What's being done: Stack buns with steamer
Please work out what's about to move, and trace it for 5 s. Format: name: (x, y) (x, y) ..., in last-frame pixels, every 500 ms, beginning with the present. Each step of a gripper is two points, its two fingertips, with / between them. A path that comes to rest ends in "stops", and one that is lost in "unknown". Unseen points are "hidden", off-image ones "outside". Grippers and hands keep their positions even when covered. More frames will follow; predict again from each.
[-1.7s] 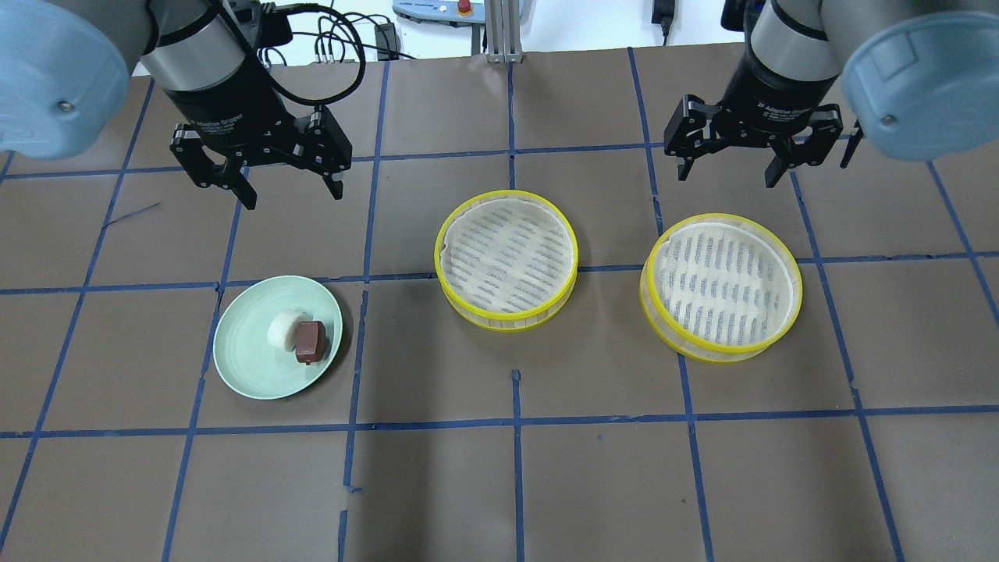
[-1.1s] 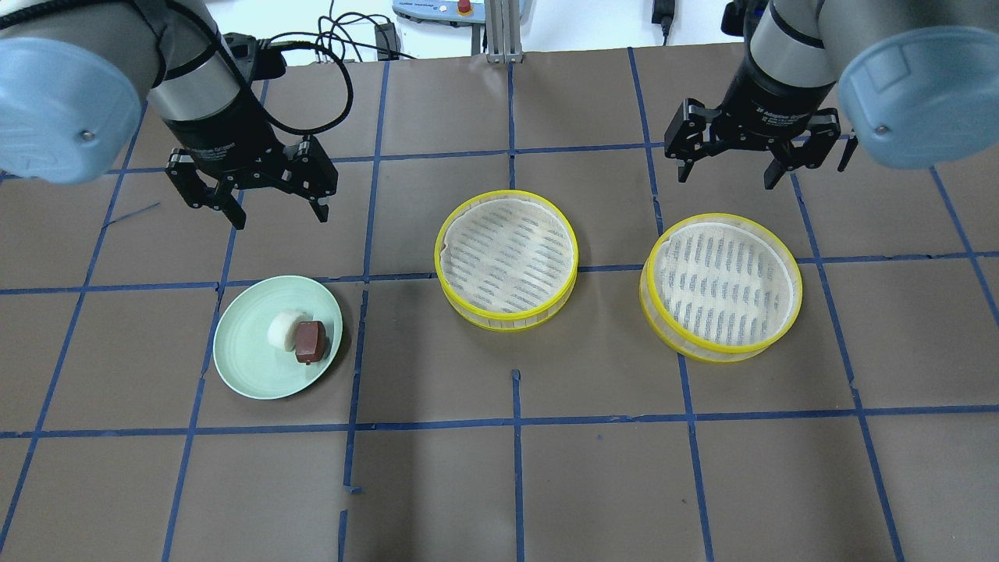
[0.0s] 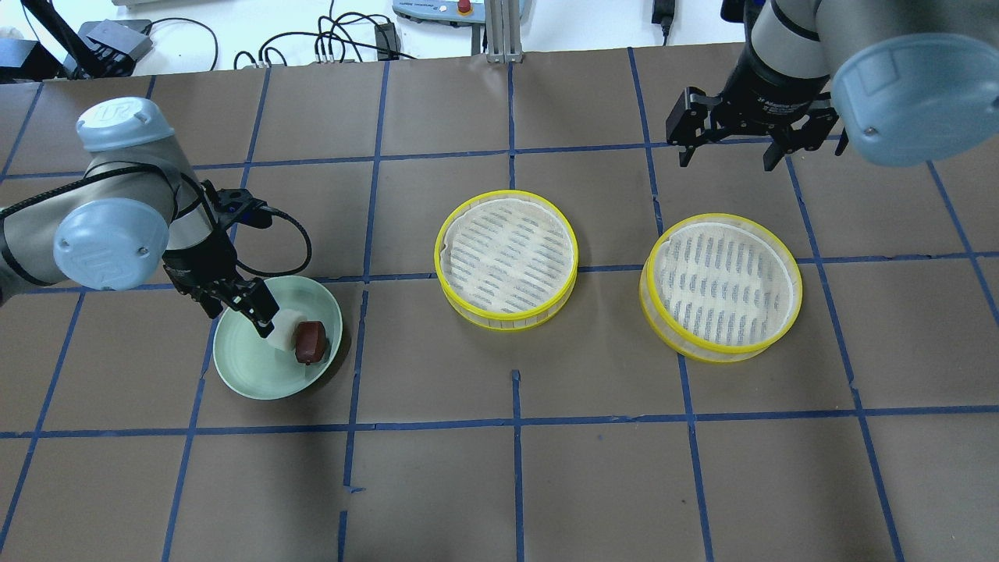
white bun: (286, 329) (284, 329) (283, 328) (283, 299) (368, 255) (433, 235) (484, 225) (478, 232) (468, 244) (457, 256) (456, 258)
robot's left gripper: (222, 317)/(268, 334) (253, 310)/(280, 339) (275, 322)/(290, 341) (277, 311)/(280, 314) (350, 267)/(354, 267) (472, 233)/(477, 232) (453, 231)/(500, 223) (449, 232)/(501, 223) (438, 233)/(490, 226) (337, 272)/(389, 283) (282, 321)/(333, 340)
robot's right gripper: (687, 160)/(764, 164) (703, 154)/(783, 154) (699, 152)/(779, 152) (689, 161)/(768, 163) (687, 169)/(765, 171) (689, 167)/(767, 169) (680, 171)/(757, 174) stops

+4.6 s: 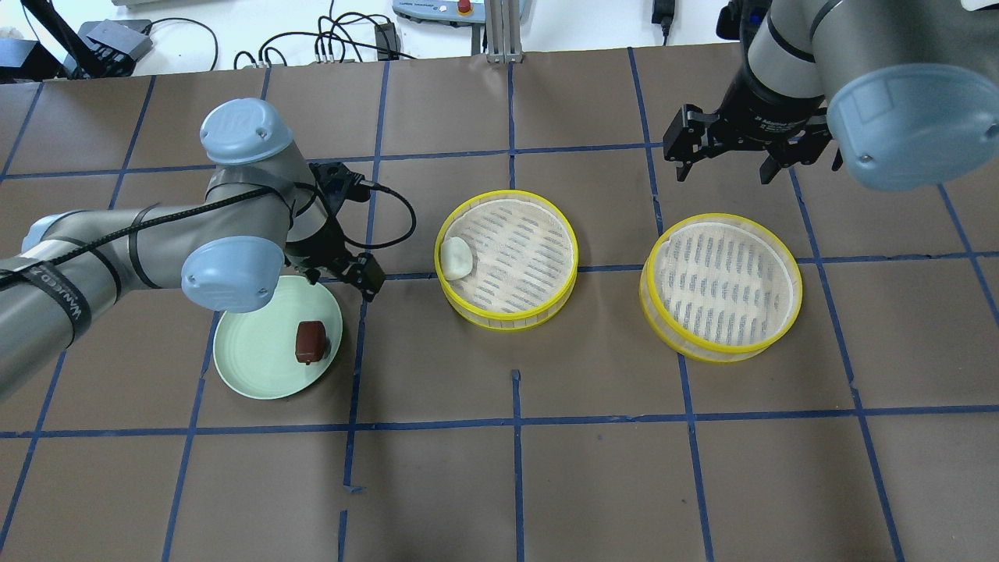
brown bun: (311, 342) (310, 342) (309, 340) (305, 335) (304, 329) (300, 293) (297, 248) (300, 216) stops
robot's left gripper: (324, 281)/(376, 295) (279, 326)/(329, 344) (285, 335)/(317, 346) (299, 336)/(303, 337) (299, 332)/(302, 333) (298, 302)/(301, 303) (293, 244)/(296, 244) (293, 215)/(297, 215) stops
robot's right gripper: (683, 173)/(759, 177) (683, 174)/(760, 177) (685, 175)/(761, 178) (680, 182)/(756, 186) (680, 184)/(755, 187) (691, 186)/(766, 187) (740, 211)/(804, 208) (768, 254)/(826, 246) (774, 265)/(827, 256) (785, 268)/(808, 264) (794, 267)/(799, 266)

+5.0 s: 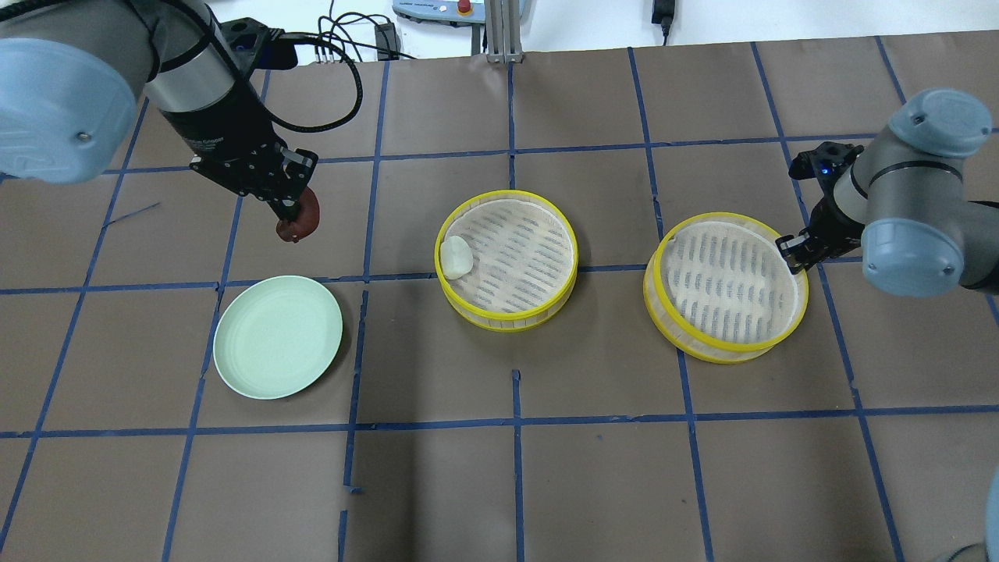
yellow-rimmed steamer basket: (726, 287) (691, 267) (657, 246) (608, 240) (541, 252) (511, 259) (504, 256) (504, 249) (505, 243) stops
robot's right gripper: (794, 267)/(799, 266) (799, 250)/(804, 249) (758, 226)/(764, 225) (682, 216)/(688, 215) (616, 237)/(622, 236) (584, 251)/(590, 251) (582, 250)/(588, 250) (580, 238)/(586, 238) (580, 231)/(585, 231) stops

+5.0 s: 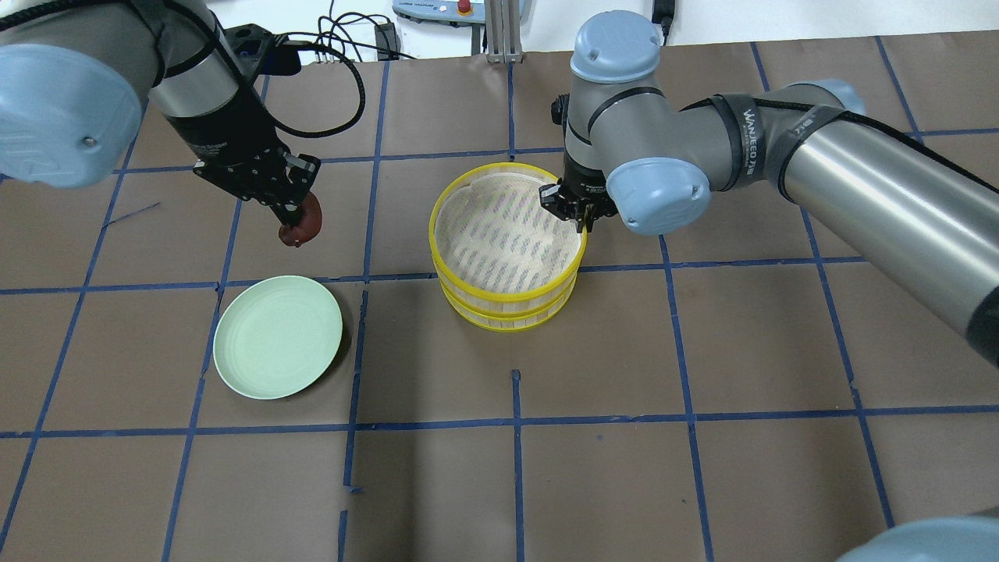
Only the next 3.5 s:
brown bun: (300, 219) (304, 217) (315, 215) (393, 198) (453, 200) (480, 219) stops
robot's left gripper: (293, 220)/(296, 220) (293, 220)/(296, 220) (300, 216)/(303, 216) (387, 198)/(390, 197) (447, 186)/(459, 182) (426, 189)/(478, 172) (384, 186)/(448, 170) (299, 175)/(373, 171)
robot's right gripper: (582, 225)/(587, 225) (582, 226)/(587, 226) (572, 227)/(595, 226) (568, 202)/(612, 201) (646, 164)/(698, 162) (695, 145)/(768, 143) (681, 143)/(758, 139) (673, 156)/(748, 152)

